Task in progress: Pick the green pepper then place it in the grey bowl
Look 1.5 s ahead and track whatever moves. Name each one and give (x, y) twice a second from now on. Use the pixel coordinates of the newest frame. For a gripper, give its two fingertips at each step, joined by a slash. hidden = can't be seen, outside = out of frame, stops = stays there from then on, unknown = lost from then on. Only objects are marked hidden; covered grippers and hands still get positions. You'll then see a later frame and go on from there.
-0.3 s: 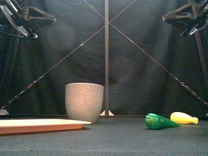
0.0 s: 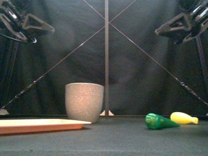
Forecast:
left gripper: (54, 30)/(53, 32) (56, 35)/(55, 36) (56, 36)/(55, 37) (56, 37)/(55, 38)
right gripper: (155, 31)/(156, 33) (128, 59)/(125, 71) (150, 93)/(139, 101) (168, 127)/(150, 120)

